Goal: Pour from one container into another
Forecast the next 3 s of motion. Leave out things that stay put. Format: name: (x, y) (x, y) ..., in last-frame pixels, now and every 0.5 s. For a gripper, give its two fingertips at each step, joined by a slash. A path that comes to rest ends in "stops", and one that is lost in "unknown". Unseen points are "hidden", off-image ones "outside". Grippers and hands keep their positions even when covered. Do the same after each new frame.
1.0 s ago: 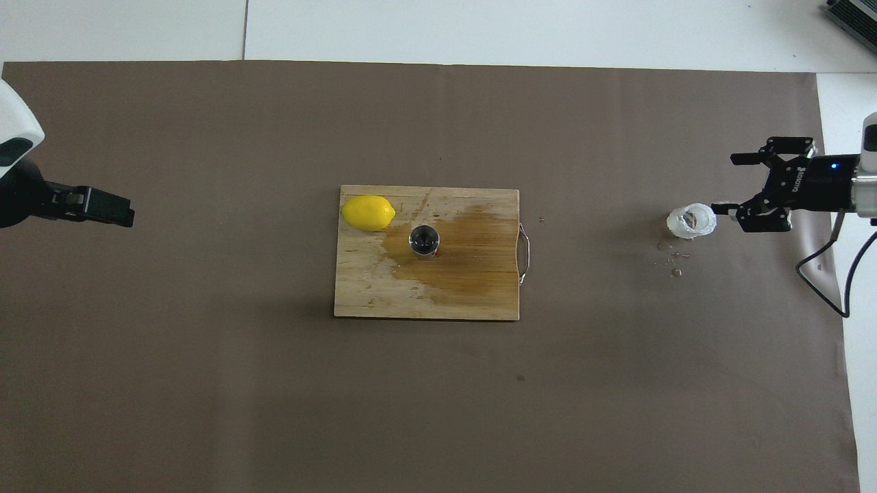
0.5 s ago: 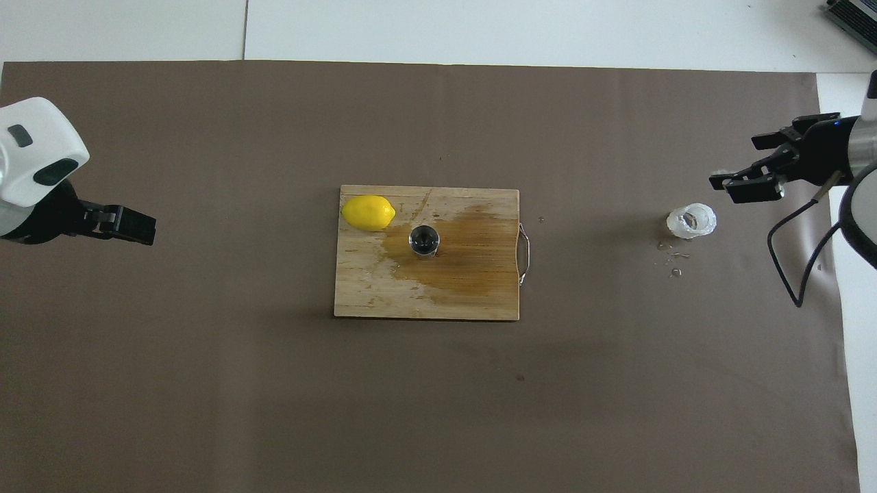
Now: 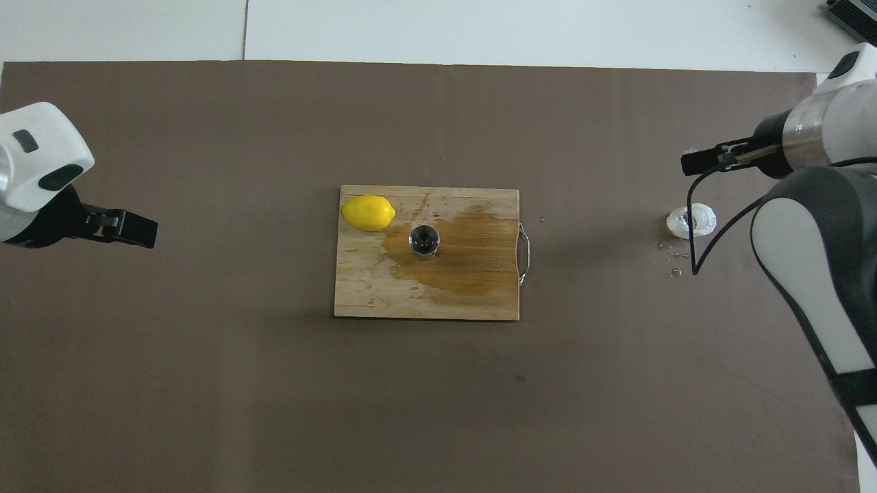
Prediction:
right gripper: (685, 156)/(682, 168) (742, 176)/(740, 187) (811, 204)/(809, 213) (826, 217)/(823, 226) (806, 240)/(805, 249) stops

